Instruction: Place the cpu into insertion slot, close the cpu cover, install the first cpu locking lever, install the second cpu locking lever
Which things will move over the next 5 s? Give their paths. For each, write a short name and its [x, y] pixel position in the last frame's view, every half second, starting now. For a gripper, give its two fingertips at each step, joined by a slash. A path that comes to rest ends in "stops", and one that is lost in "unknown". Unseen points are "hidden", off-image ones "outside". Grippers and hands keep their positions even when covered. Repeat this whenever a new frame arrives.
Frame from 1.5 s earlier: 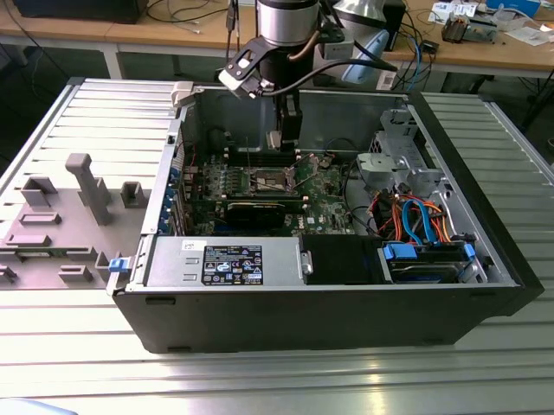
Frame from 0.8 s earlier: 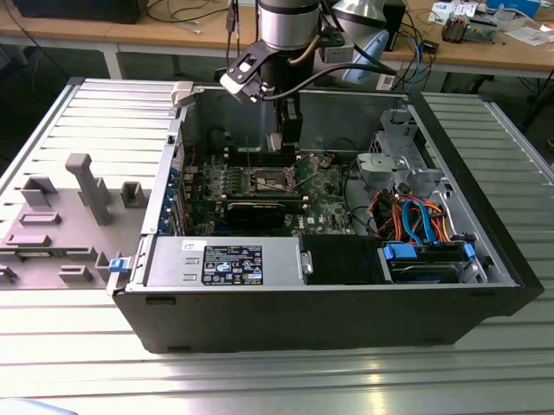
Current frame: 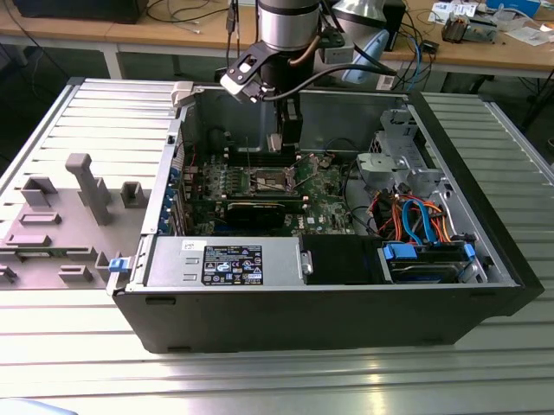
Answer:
square silver CPU: [283, 143] [283, 143] [283, 144] [283, 145] [283, 146] [283, 147] [283, 148] [283, 151] [281, 153] [279, 156] [277, 158]
gripper: [287, 154]/[283, 137] [286, 155]/[283, 138] [286, 155]/[283, 138] [286, 156]/[283, 139] [286, 157]/[283, 140] [286, 158]/[283, 141] [286, 159]/[283, 142] [286, 162]/[282, 145] [285, 165]/[282, 148] [283, 168]/[280, 151] [280, 170]/[278, 153]

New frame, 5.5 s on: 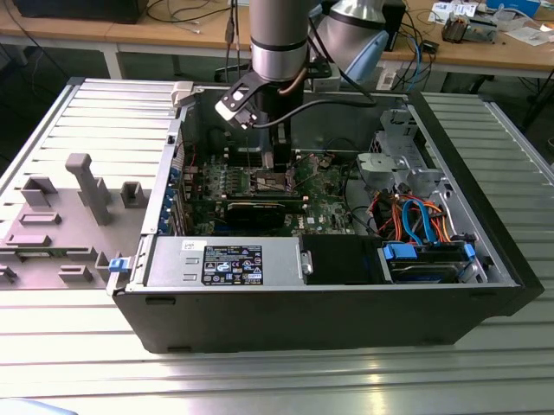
square silver CPU: [276, 161] [275, 163] [274, 164] [274, 164] [274, 165] [274, 167] [272, 170] [271, 172] [271, 174] stops
gripper: [279, 172]/[277, 155] [277, 175]/[275, 158] [277, 176]/[275, 159] [277, 176]/[275, 159] [277, 176]/[275, 159] [277, 178]/[275, 162] [276, 181]/[274, 164] [274, 183]/[272, 167] [273, 187]/[272, 170] stops

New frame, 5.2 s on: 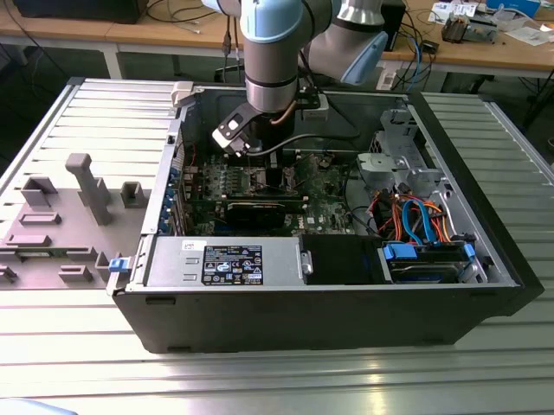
gripper: [273, 190]/[271, 174] [272, 191]/[271, 175] [272, 192]/[271, 175] [272, 192]/[271, 175] [272, 192]/[271, 175] [272, 193]/[271, 174] [273, 191]/[271, 171] [273, 187]/[271, 168] [273, 183]/[272, 168] [273, 177]/[272, 173] [272, 175]/[272, 175]

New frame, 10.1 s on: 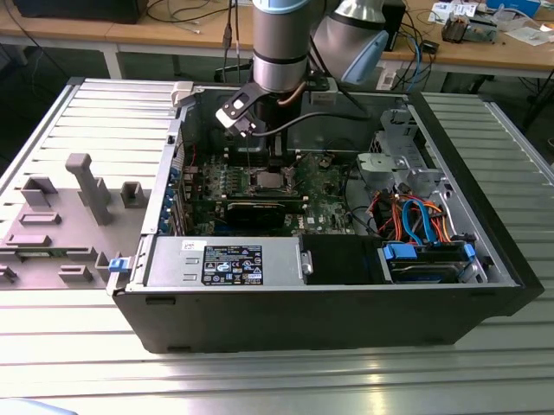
gripper: [274, 172]/[274, 171] [274, 170]/[274, 169] [274, 168]/[274, 168] [274, 166]/[274, 166] [274, 166]/[274, 166] [274, 165]/[274, 165] [275, 163]/[275, 163] [275, 160]/[275, 160] [275, 158]/[275, 158] stops

